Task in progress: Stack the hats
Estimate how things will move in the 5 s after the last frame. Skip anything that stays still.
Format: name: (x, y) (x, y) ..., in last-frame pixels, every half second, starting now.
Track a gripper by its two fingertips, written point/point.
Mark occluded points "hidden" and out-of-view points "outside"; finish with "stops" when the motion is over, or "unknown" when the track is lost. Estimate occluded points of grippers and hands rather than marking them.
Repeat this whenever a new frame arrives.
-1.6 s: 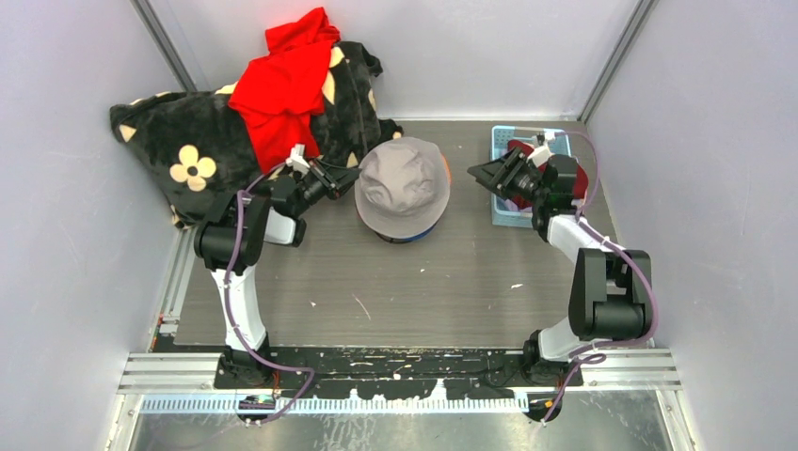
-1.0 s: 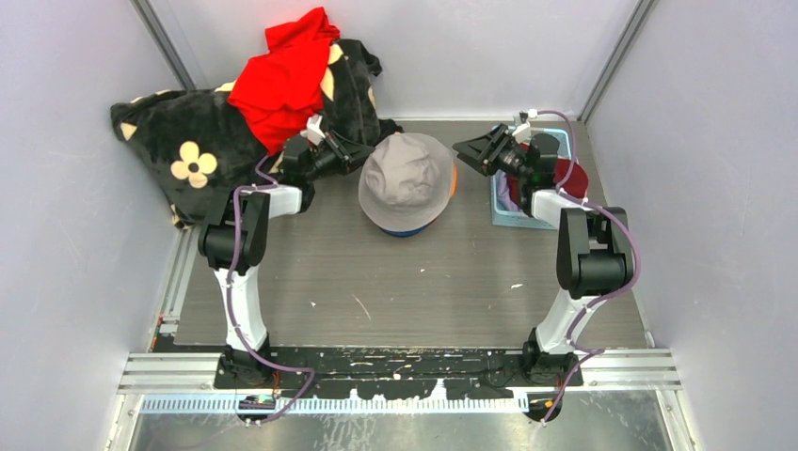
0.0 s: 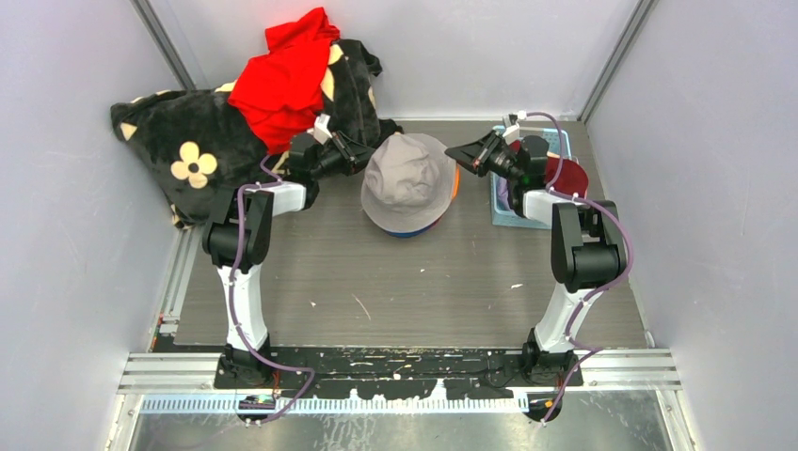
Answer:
robot's left gripper: (382, 155)/(382, 153) (382, 155)/(383, 153) (359, 162)/(361, 158) (347, 166)/(355, 159) (357, 190)/(365, 184) (357, 200)/(362, 192) (361, 199)/(363, 191) (367, 195)/(369, 189) (368, 190)/(368, 190) (369, 190)/(369, 189) (352, 182)/(353, 180)
robot's right gripper: (446, 152)/(446, 152) (447, 163)/(447, 164) (450, 169)/(450, 170) (450, 172)/(451, 172) (451, 174)/(451, 174) (451, 173)/(451, 174) (451, 174)/(451, 174) (451, 174)/(451, 174) (452, 177)/(453, 177) (451, 182)/(452, 182) (460, 174)/(468, 181)

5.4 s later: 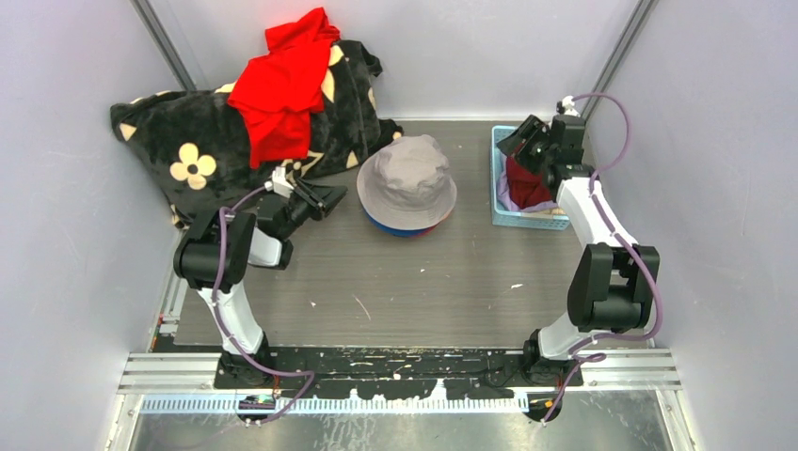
maroon bucket hat: (537, 174) (537, 174) (537, 174) (534, 152) (519, 113) (496, 110) (460, 120) (411, 150) (411, 153) (409, 160) (410, 173)
robot's left gripper: (344, 191)/(345, 187) (330, 161)/(334, 158) (331, 177)/(335, 173) (331, 177)/(335, 174) (329, 175)/(334, 172) (326, 171)/(330, 168) (316, 174)/(320, 171) (313, 180)/(318, 177) (312, 178)/(317, 175) (316, 175)/(321, 172) (322, 171)/(327, 167)
robot's right gripper: (499, 145)/(516, 156) (525, 168)/(546, 178) (530, 176)/(545, 183) (538, 169)/(539, 169) (542, 96)/(543, 97) (513, 90)/(514, 90) (485, 103)/(486, 103) (434, 132)/(435, 132) (427, 134)/(427, 134) (416, 124)/(417, 124) (418, 109)/(430, 112)

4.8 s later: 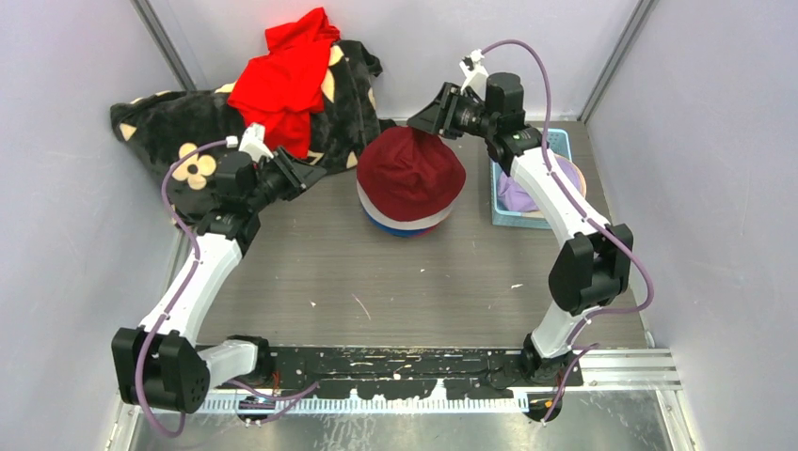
robot's left gripper: (319, 173)/(324, 170) (338, 157)/(343, 152) (355, 155)/(357, 149) (359, 162)/(361, 156) (370, 161)/(370, 159) (369, 160)/(369, 160) (370, 166)/(370, 166) (370, 166)/(370, 166) (370, 168)/(370, 167) (369, 172)/(369, 172) (358, 173)/(360, 170)
robot's right gripper: (409, 121)/(420, 123) (457, 104)/(471, 109) (466, 149)/(478, 156) (465, 155)/(477, 162) (472, 155)/(484, 162) (467, 171)/(477, 178) (463, 167)/(469, 175) (457, 167)/(460, 174) (456, 177)/(456, 177) (455, 184)/(456, 184) (463, 175)/(469, 183)

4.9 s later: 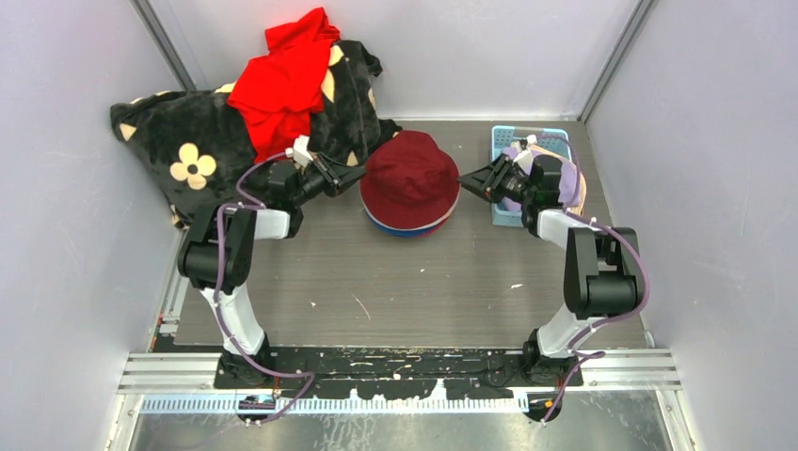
lavender bucket hat: (539, 182) (537, 181) (536, 181) (535, 181) (533, 150) (525, 121) (483, 107) (422, 116) (398, 155) (407, 167) (412, 172)
robot's left gripper: (363, 172)/(364, 170) (335, 179)/(341, 174) (331, 185)/(338, 179) (333, 185)/(339, 180) (334, 185)/(340, 180) (331, 180)/(338, 175) (325, 177)/(332, 172) (317, 181)/(324, 176) (301, 183)/(310, 178) (305, 186)/(314, 181) (316, 179)/(324, 174)
robot's right gripper: (460, 178)/(463, 183) (506, 149)/(523, 160) (520, 186)/(539, 196) (517, 184)/(532, 192) (531, 163)/(532, 163) (534, 103)/(535, 103) (501, 60)/(501, 61) (425, 66)/(425, 66) (395, 116)/(395, 116) (424, 116)/(424, 116) (435, 133)/(439, 139)

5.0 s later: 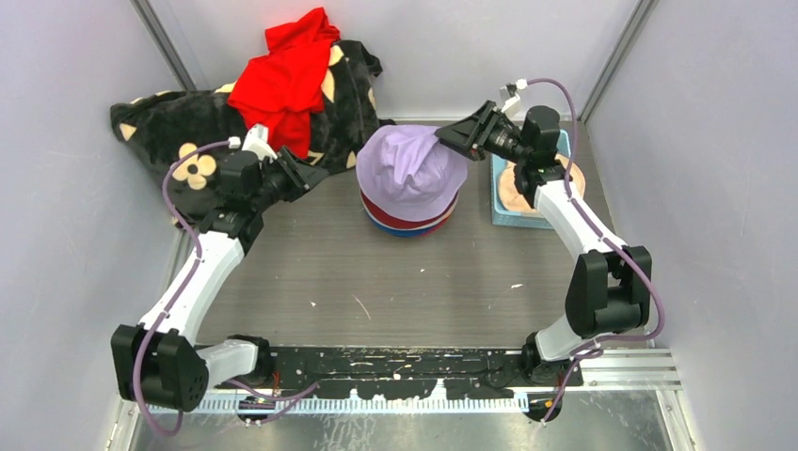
robot's left gripper: (318, 177)/(326, 171) (350, 158)/(354, 152) (360, 157)/(362, 153) (367, 152)/(367, 151) (367, 150)/(367, 150) (368, 149)/(368, 148) (368, 149)/(368, 149) (369, 153)/(369, 153) (369, 163)/(369, 163) (370, 168)/(370, 167) (369, 170)/(369, 170)
robot's right gripper: (438, 131)/(442, 139) (471, 130)/(480, 139) (472, 155)/(482, 164) (474, 163)/(484, 172) (470, 164)/(478, 173) (466, 161)/(467, 170) (455, 166)/(455, 169) (460, 165)/(460, 166) (458, 177)/(458, 178) stops

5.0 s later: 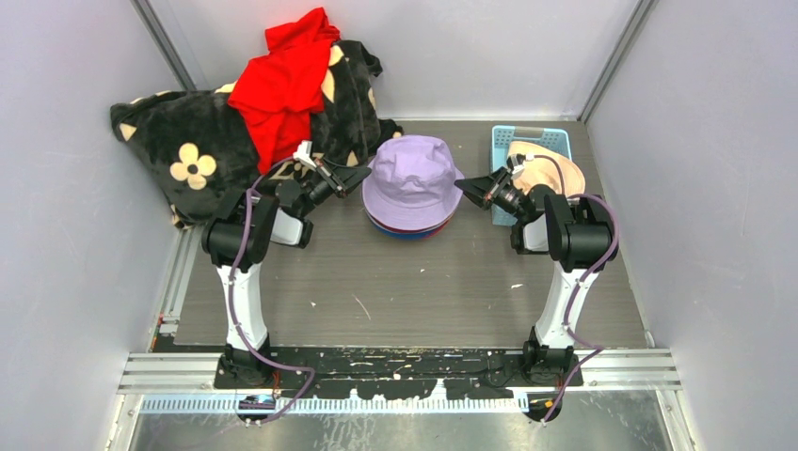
beige bucket hat: (544, 177) (544, 177) (540, 179) (540, 179) (540, 179) (540, 180) (551, 122) (540, 87) (521, 121) (511, 162) (516, 158)
robot's left gripper: (369, 170)/(369, 170) (361, 174)/(361, 172) (337, 171)/(346, 162) (334, 180)/(350, 173) (330, 176)/(346, 169) (331, 180)/(347, 173) (333, 181)/(348, 174) (326, 176)/(341, 170) (326, 177)/(341, 171) (329, 182)/(344, 175) (331, 185)/(347, 178)
robot's right gripper: (456, 183)/(456, 183) (464, 176)/(463, 182) (512, 132)/(524, 144) (520, 172)/(537, 182) (524, 173)/(540, 182) (530, 187)/(530, 187) (555, 116)/(556, 116) (526, 80)/(527, 80) (519, 109)/(519, 109) (509, 155)/(509, 156) (513, 138)/(513, 139)

